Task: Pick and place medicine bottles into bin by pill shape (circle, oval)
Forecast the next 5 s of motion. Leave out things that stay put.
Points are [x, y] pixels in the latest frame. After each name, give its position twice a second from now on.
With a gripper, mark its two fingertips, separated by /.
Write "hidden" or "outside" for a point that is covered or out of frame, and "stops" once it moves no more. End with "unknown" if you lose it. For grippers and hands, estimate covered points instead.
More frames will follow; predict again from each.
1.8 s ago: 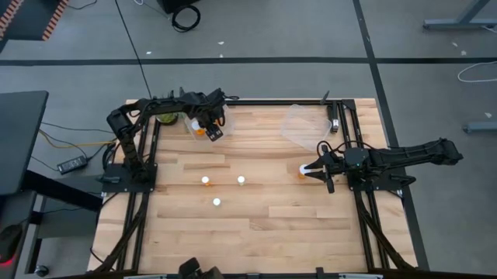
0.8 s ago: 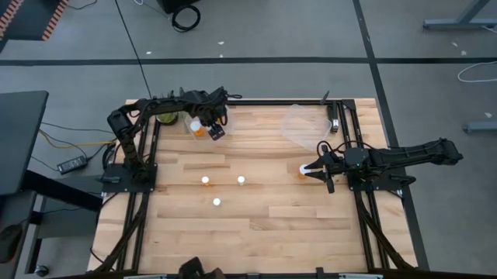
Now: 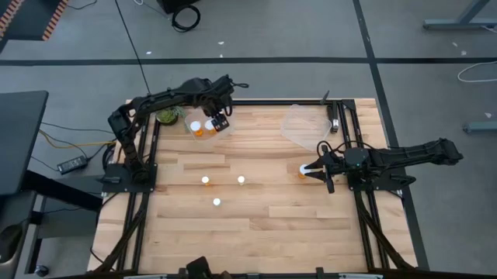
robot's left gripper: [216, 113]/[221, 122] [230, 145]/[233, 155] [234, 168]/[237, 182] [235, 173]/[238, 189] [241, 176]/[242, 189] [242, 178]/[243, 184] [266, 161]/[266, 166] [281, 132]/[282, 137] [295, 117]/[297, 123] [290, 114]/[292, 119] [287, 124]/[288, 129]

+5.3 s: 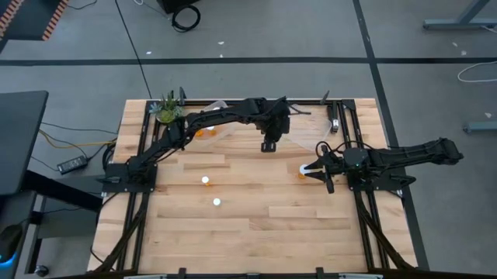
robot's left gripper: [279, 135]/[278, 141] [273, 152]/[272, 158] [270, 162]/[269, 168] [269, 164]/[269, 171] [271, 161]/[270, 170] [270, 153]/[268, 165] [265, 157]/[264, 168] [263, 166]/[262, 173] [256, 173]/[255, 179] [254, 178]/[253, 183] [246, 176]/[245, 181]
robot's right gripper: [305, 175]/[304, 169] [305, 175]/[304, 169] [305, 175]/[304, 169] [305, 175]/[304, 169] [304, 174]/[304, 168] [304, 171]/[304, 166] [304, 162]/[305, 157] [298, 160]/[299, 154] [294, 161]/[295, 155] [296, 160]/[298, 154] [286, 158]/[288, 152]

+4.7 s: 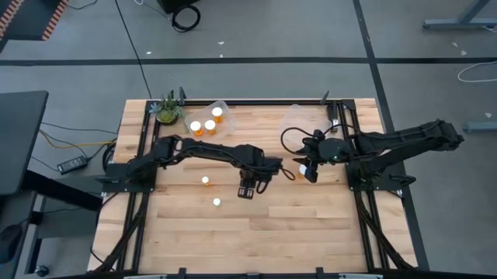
robot's left gripper: [251, 178]/[250, 183] [243, 172]/[242, 178] [237, 166]/[236, 171] [231, 162]/[232, 168] stops
robot's right gripper: [293, 160]/[295, 154] [282, 156]/[284, 150] [271, 154]/[273, 148] [268, 156]/[269, 150] [265, 163]/[265, 157] [265, 167]/[265, 155] [268, 171]/[268, 160] [268, 170]/[269, 161] [269, 167]/[269, 161] [276, 147]/[278, 140] [290, 121]/[293, 115]

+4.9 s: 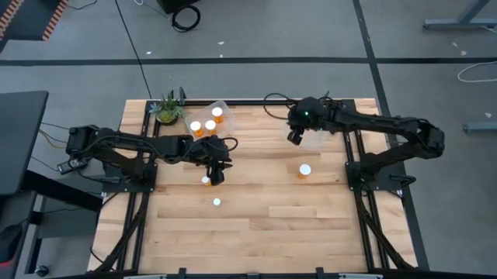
robot's left gripper: [232, 161]/[232, 165] [232, 161]/[232, 165] [232, 161]/[233, 165] [232, 161]/[233, 165] [231, 161]/[231, 165] [213, 163]/[214, 171] [198, 166]/[199, 177] [200, 176]/[201, 187] [202, 177]/[203, 188] [203, 178]/[205, 186] [206, 178]/[208, 187]
robot's right gripper: [287, 124]/[290, 118] [293, 117]/[296, 112] [293, 119]/[296, 115] [292, 120]/[297, 114] [295, 118]/[300, 111] [290, 121]/[295, 114] [286, 128]/[290, 120] stops

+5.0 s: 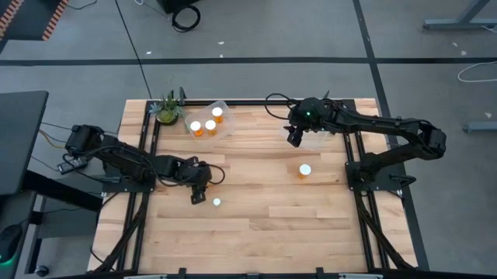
robot's left gripper: [206, 178]/[208, 187] [214, 178]/[215, 182] [234, 156]/[235, 162] [255, 156]/[255, 161] [256, 162]/[256, 168] [255, 164]/[256, 172] [248, 160]/[248, 171] [236, 162]/[236, 170] [231, 161]/[232, 170] [227, 161]/[229, 169] [224, 162]/[226, 170]
robot's right gripper: [284, 128]/[288, 120] [284, 128]/[288, 119] [282, 131]/[286, 123] [286, 140]/[289, 131] [288, 139]/[292, 130] [288, 139]/[291, 130] [284, 144]/[287, 135] [274, 160]/[275, 150] [262, 166]/[263, 156] [252, 169]/[252, 159] [249, 170]/[249, 160]

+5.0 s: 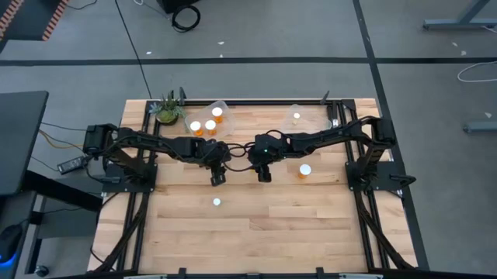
small orange medicine bottle: [252, 167] hidden hidden hidden [259, 157] [270, 140] hidden hidden [294, 129] stops
robot's left gripper: [224, 162]/[226, 170] [225, 162]/[227, 170] [213, 165]/[216, 173] [207, 167]/[209, 175] [205, 167]/[208, 175] [205, 167]/[207, 175] [204, 167]/[207, 175] [204, 167]/[207, 175] stops
robot's right gripper: [249, 170]/[249, 160] [250, 171]/[249, 161] [251, 171]/[250, 162] [252, 169]/[251, 162] [256, 161]/[256, 154] [266, 140]/[267, 133] [282, 125]/[284, 119] [291, 124]/[294, 119] [293, 128]/[297, 124] [294, 130]/[297, 125] [295, 132]/[299, 126]

